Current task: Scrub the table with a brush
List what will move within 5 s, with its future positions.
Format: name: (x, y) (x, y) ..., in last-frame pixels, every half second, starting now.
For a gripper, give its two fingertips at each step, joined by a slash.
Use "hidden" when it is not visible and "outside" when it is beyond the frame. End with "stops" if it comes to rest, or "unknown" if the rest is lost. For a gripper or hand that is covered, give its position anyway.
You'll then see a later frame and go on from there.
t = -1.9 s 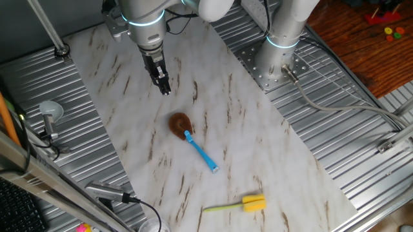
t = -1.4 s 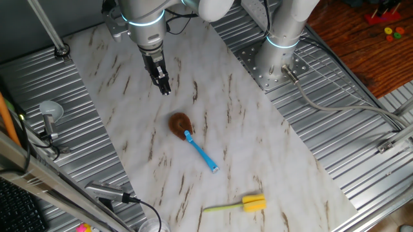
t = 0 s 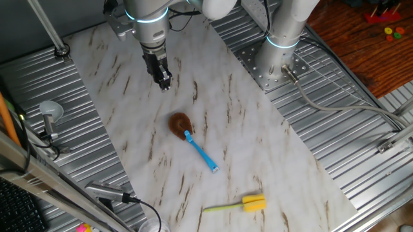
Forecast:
gripper: (163, 90)/(157, 81) (160, 86)/(160, 85) (160, 85)/(160, 85) (157, 85)/(157, 85) (147, 92)/(147, 92) (142, 98)/(142, 98) (141, 96)/(141, 96) (143, 98)/(143, 98) (161, 116)/(155, 115) (163, 120)/(158, 119) (169, 123)/(158, 123)

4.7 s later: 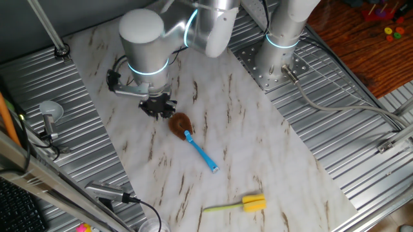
gripper: (164, 119)/(158, 119) (171, 127)/(160, 127) (181, 136)/(170, 137) (181, 136)/(170, 138) (191, 147)/(180, 150) (191, 146)/(180, 149) (196, 152)/(185, 156) (205, 152)/(195, 157) (210, 153)/(200, 158) stops

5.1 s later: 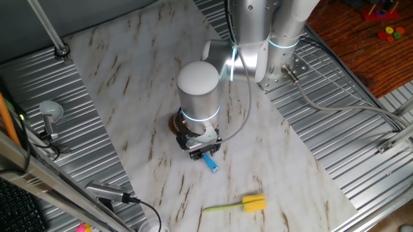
brown bristle brush with blue handle: (190, 139) (192, 138) (194, 137) (194, 136) (189, 132) (187, 132) (188, 132) (187, 132) (185, 131) (181, 126) (180, 122)
gripper: (212, 155)/(202, 159) (210, 156)/(204, 159) (209, 157)/(205, 159) (206, 154)/(202, 156) (199, 151)/(195, 152) (197, 149)/(194, 150) (198, 149)/(194, 151) (198, 150)/(194, 151) (196, 150)/(192, 151) (194, 144)/(190, 146) (192, 139)/(188, 140)

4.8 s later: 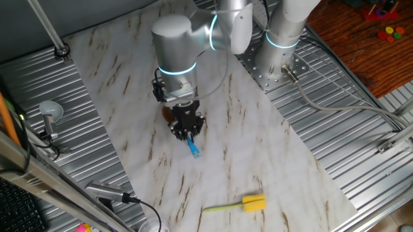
brown bristle brush with blue handle: (180, 123) (180, 120) (184, 128) (184, 129) (184, 129) (181, 121) (181, 116) (184, 123) (186, 130) (184, 127) (183, 123)
gripper: (193, 141)/(189, 143) (193, 138)/(189, 140) (196, 147)/(192, 149) (199, 152)/(195, 154) (196, 148)/(193, 150) (193, 139)/(189, 141) (195, 131)/(192, 133) (195, 136)/(192, 137) (198, 150)/(194, 152) (198, 154)/(194, 155) (194, 142)/(190, 143)

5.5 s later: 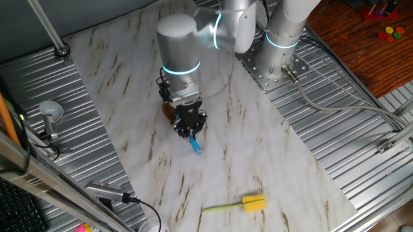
brown bristle brush with blue handle: (181, 120) (182, 123) (183, 126) (185, 129) (188, 132) (185, 128) (181, 120) (182, 123) (185, 130) (184, 129) (180, 122)
gripper: (194, 138)/(190, 140) (194, 142)/(191, 143) (196, 145)/(192, 147) (199, 150)/(195, 151) (199, 152)/(195, 153) (196, 147)/(192, 148) (193, 138)/(189, 139) (195, 142)/(192, 144) (198, 152)/(194, 153) (195, 148)/(191, 150) (193, 140)/(189, 142)

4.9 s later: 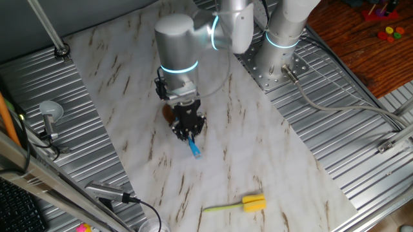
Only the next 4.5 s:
brown bristle brush with blue handle: (181, 123) (179, 118) (182, 125) (185, 131) (183, 128) (180, 121) (179, 120) (180, 122) (182, 127) (187, 131)
gripper: (193, 141)/(190, 143) (192, 136)/(188, 138) (194, 141)/(190, 143) (198, 152)/(194, 154) (196, 150)/(192, 151) (192, 140)/(188, 142) (192, 134)/(188, 136) (193, 141)/(189, 143) (195, 147)/(191, 149) (198, 149)/(194, 151)

